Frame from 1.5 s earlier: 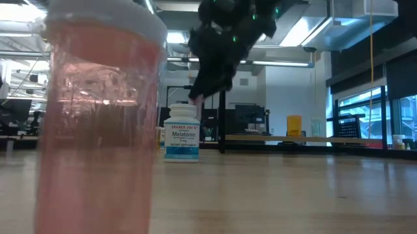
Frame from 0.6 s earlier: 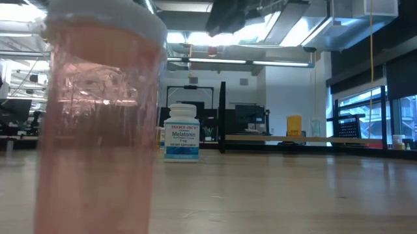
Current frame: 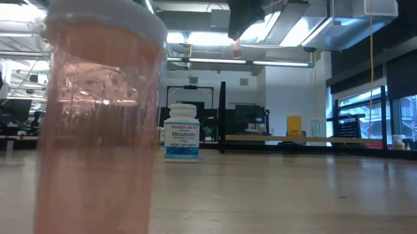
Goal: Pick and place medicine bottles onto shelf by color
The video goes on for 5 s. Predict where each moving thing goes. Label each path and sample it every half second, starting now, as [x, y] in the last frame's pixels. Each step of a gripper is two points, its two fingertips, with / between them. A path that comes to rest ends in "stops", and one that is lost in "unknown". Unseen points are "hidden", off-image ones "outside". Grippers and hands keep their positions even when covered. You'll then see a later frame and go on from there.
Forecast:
small pink pill bottle: [237, 47] [245, 56] [253, 65] [261, 77] [265, 103] [269, 113] [270, 118] [269, 122] [269, 125] stops
robot's left gripper: [121, 30]/[125, 24] [126, 34]/[131, 29] [129, 37]/[134, 33] [132, 37]/[138, 32] stops
robot's right gripper: [231, 40]/[234, 41] [248, 58]/[252, 58] [261, 50]/[265, 50] [252, 73]/[258, 74] [260, 97]/[267, 97] [265, 107]/[272, 106] [264, 113]/[271, 113] [264, 119]/[271, 118] stops

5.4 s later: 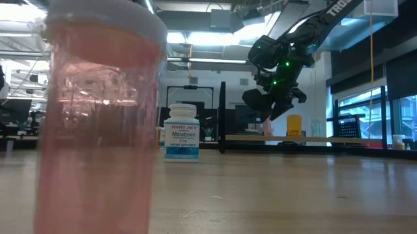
robot's right gripper: [262, 121]/[271, 119] [262, 121]/[271, 120] [264, 122]/[273, 121] [264, 123]/[273, 122] [264, 124]/[272, 122] [264, 124]/[273, 123] [263, 125]/[271, 124] [263, 126]/[271, 125] [262, 123]/[272, 123] [257, 92]/[266, 94] [272, 90]/[276, 97]

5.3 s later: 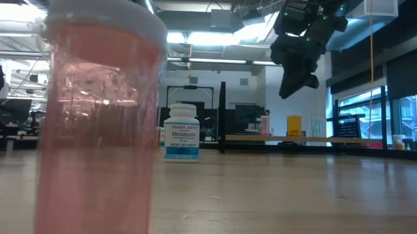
robot's left gripper: [135, 35]/[140, 31] [129, 40]/[135, 34] [119, 48]/[124, 42] [128, 53]/[133, 52] [156, 54]/[162, 51] [153, 58]/[159, 55] stops
robot's right gripper: [281, 97]/[282, 98] [284, 81]/[284, 82] [273, 61]/[273, 61] [291, 93]/[291, 93] [312, 100]/[312, 100] [319, 112]/[319, 112] [304, 110]/[304, 110] [300, 115]/[300, 115] [297, 120]/[297, 120] [289, 118]/[289, 118] [272, 116]/[272, 116]

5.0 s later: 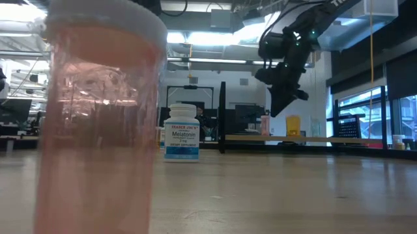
robot's right gripper: [272, 116]/[272, 116] [273, 100]/[273, 100] [266, 106]/[266, 106] [271, 113]/[271, 113] [272, 118]/[272, 118] [266, 119]/[266, 119] [266, 125]/[266, 125] [265, 124]/[265, 124] [265, 124]/[265, 124] [266, 130]/[266, 130] [264, 129]/[264, 129]

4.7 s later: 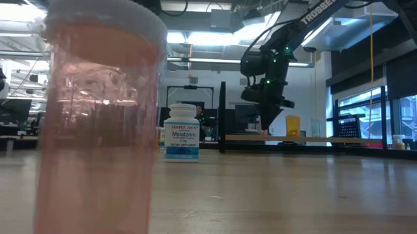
robot's left gripper: [151, 59]/[157, 58] [151, 59]/[157, 58] [151, 59]/[157, 58] [151, 59]/[156, 58] [151, 60]/[156, 57] [148, 61]/[152, 57] [152, 58]/[153, 52] [159, 50]/[152, 38] [157, 59]/[154, 48] [141, 45]/[138, 30] [132, 69]/[129, 53]
robot's right gripper: [264, 129]/[264, 129] [265, 129]/[265, 129] [263, 128]/[263, 128] [268, 99]/[268, 99] [264, 60]/[264, 60] [254, 38]/[253, 40] [250, 31]/[247, 41] [251, 38]/[248, 47] [260, 23]/[253, 37] [289, 43]/[274, 59] [267, 36]/[254, 50]

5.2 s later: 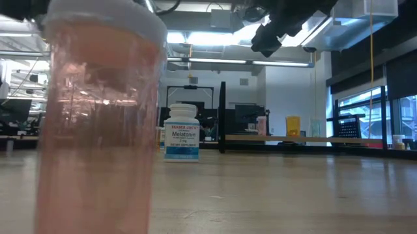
white melatonin bottle: [182, 133] [182, 133] [183, 133] [186, 133] [186, 133] [186, 133] [191, 130] [207, 117] [217, 110] [225, 100] [231, 91]
robot's left gripper: [132, 97]/[129, 86] [156, 137]/[155, 134] [171, 141]/[171, 140] [179, 136]/[179, 134] [178, 137]/[179, 133] [178, 137]/[179, 133] [178, 137]/[179, 134] [198, 121]/[200, 119] [211, 108]/[213, 106] [222, 93]/[225, 90] [221, 93]/[224, 90]
robot's right gripper: [264, 35]/[253, 50] [259, 37]/[250, 51] [258, 39]/[249, 53] [256, 42]/[249, 55] [256, 42]/[249, 56] [256, 42]/[249, 56] [256, 42]/[249, 56] [260, 25]/[254, 42] [262, 31]/[253, 46] [257, 51]/[246, 61] [249, 60]/[237, 70]

